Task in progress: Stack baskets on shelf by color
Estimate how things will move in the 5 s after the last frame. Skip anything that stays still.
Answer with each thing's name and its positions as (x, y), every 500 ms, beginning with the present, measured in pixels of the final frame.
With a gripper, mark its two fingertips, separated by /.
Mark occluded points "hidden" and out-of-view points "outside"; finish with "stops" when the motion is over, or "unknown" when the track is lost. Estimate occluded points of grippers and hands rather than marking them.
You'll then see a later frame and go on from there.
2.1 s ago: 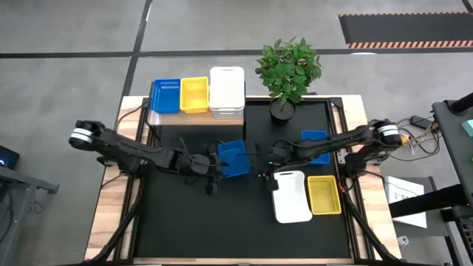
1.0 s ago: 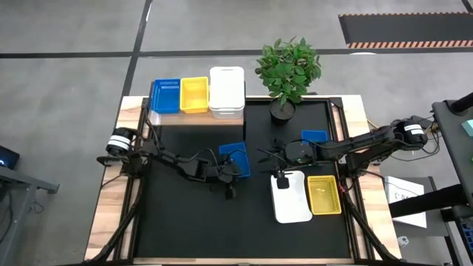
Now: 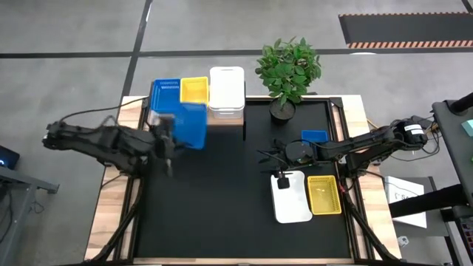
blue plastic basket: (189, 126) (163, 96) (156, 80) (166, 74) (168, 85) (166, 87) (166, 88) (166, 89) (166, 91) stops
left gripper: (187, 144)/(186, 142) (171, 119)/(170, 117) (168, 102)/(166, 100) (174, 93)/(174, 91) (173, 102)/(173, 100) (172, 102)/(172, 100) (171, 103)/(171, 100) (170, 103)/(171, 100) (169, 105)/(171, 99) stops

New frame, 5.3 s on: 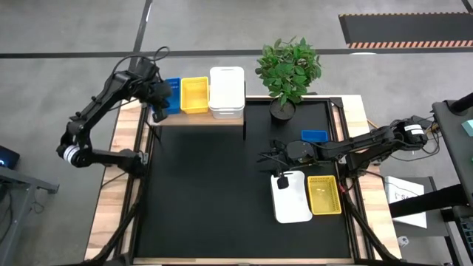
white plastic basket: (291, 197) (291, 197) (291, 197) (291, 197) (281, 199) (256, 205) (248, 202) (246, 202) (243, 196) (239, 166) (235, 130)
left gripper: (166, 108)/(169, 103) (173, 107)/(175, 102) (192, 122)/(192, 118) (207, 141)/(207, 138) (214, 145)/(214, 141) (216, 144)/(216, 141) (216, 146)/(216, 143) (216, 146)/(216, 143) (214, 143)/(214, 140) (204, 139)/(203, 136) (192, 135)/(192, 131)
right gripper: (259, 171)/(256, 162) (260, 173)/(257, 163) (265, 177)/(264, 167) (277, 186)/(278, 178) (277, 194)/(278, 188) (259, 194)/(259, 191) (266, 197)/(266, 192) (268, 194)/(267, 190) (265, 198)/(265, 194) (259, 175)/(260, 171) (253, 144)/(253, 141)

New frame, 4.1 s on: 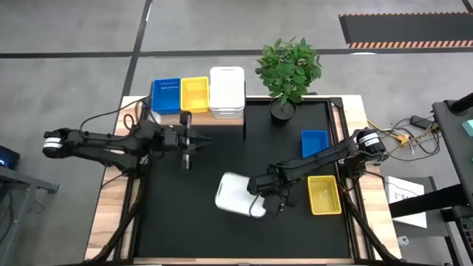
white plastic basket: (242, 195) (238, 159) (234, 123) (230, 87) (227, 75) (226, 78) (226, 81) (227, 83) (226, 87) stops
left gripper: (213, 142)/(213, 139) (202, 138)/(201, 135) (190, 134)/(189, 131) (179, 130)/(177, 126) (180, 130)/(178, 126) (179, 130)/(178, 126) (179, 130)/(177, 126) (179, 130)/(177, 126) (179, 130)/(177, 126) (180, 130)/(178, 126) (183, 131)/(181, 126)
right gripper: (264, 199)/(265, 195) (258, 168)/(258, 165) (252, 138)/(252, 134) (246, 108)/(246, 104) (238, 94)/(238, 90) (236, 96)/(236, 93) (234, 98)/(234, 95) (234, 100)/(234, 94) (235, 102)/(235, 93) (238, 110)/(238, 99) (246, 130)/(246, 119)

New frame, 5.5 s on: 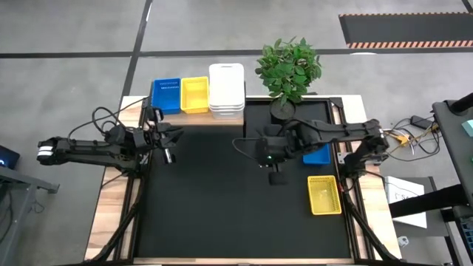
blue plastic basket: (316, 147) (316, 147) (316, 147) (316, 147) (310, 146) (296, 152) (278, 163) (259, 175) stops
left gripper: (184, 131)/(183, 127) (185, 132)/(183, 127) (185, 132)/(183, 127) (186, 132)/(184, 127) (186, 132)/(184, 127) (193, 142)/(193, 137) (205, 160)/(208, 153) (217, 178)/(222, 170) (233, 184)/(240, 169) (247, 181)/(250, 169) (248, 176)/(250, 173)
right gripper: (268, 153)/(268, 142) (294, 154)/(294, 143) (302, 153)/(302, 144) (303, 153)/(303, 147) (299, 153)/(299, 149) (291, 156)/(290, 153) (280, 162)/(279, 159) (269, 168)/(268, 165) stops

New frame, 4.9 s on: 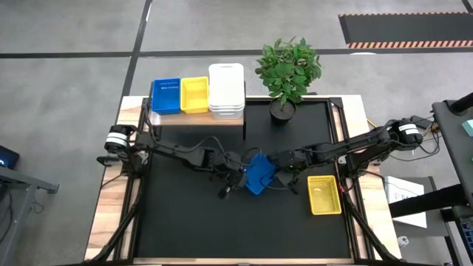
blue plastic basket: (259, 174) (259, 171) (245, 161) (196, 120) (158, 92) (162, 89) (165, 87) (168, 87) (168, 90) (167, 94) (166, 96)
left gripper: (248, 177)/(250, 173) (248, 176)/(249, 173) (235, 168)/(236, 165) (191, 140)/(191, 137) (166, 114)/(164, 111) (168, 109)/(167, 106) (170, 104)/(170, 102) (171, 101)/(172, 99) (170, 103)/(173, 99) (168, 106)/(174, 99) (170, 107)/(176, 100)
right gripper: (268, 167)/(267, 164) (265, 174)/(262, 159) (273, 168)/(268, 157) (280, 171)/(278, 163) (272, 174)/(271, 169) stops

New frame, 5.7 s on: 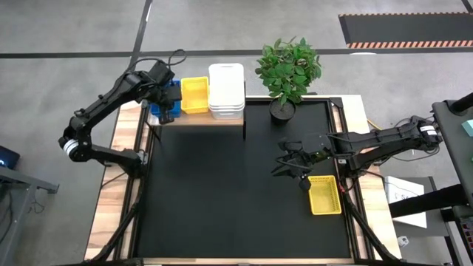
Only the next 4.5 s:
yellow plastic basket: (324, 195) (324, 195) (324, 195) (324, 195) (324, 195) (324, 195) (320, 195) (304, 191) (267, 176) (245, 167)
left gripper: (172, 109)/(179, 102) (186, 115)/(190, 109) (211, 137)/(211, 133) (221, 150)/(221, 146) (222, 148)/(222, 145) (221, 146)/(221, 143) (220, 145)/(220, 143) (216, 143)/(216, 140) (203, 135)/(202, 132) (195, 131)/(194, 128)
right gripper: (273, 176)/(271, 172) (273, 177)/(271, 173) (274, 178)/(272, 173) (277, 183)/(275, 178) (296, 196)/(293, 189) (315, 208)/(313, 201) (316, 212)/(315, 208) (304, 208)/(302, 205) (274, 195)/(272, 192) (256, 188)/(254, 184)

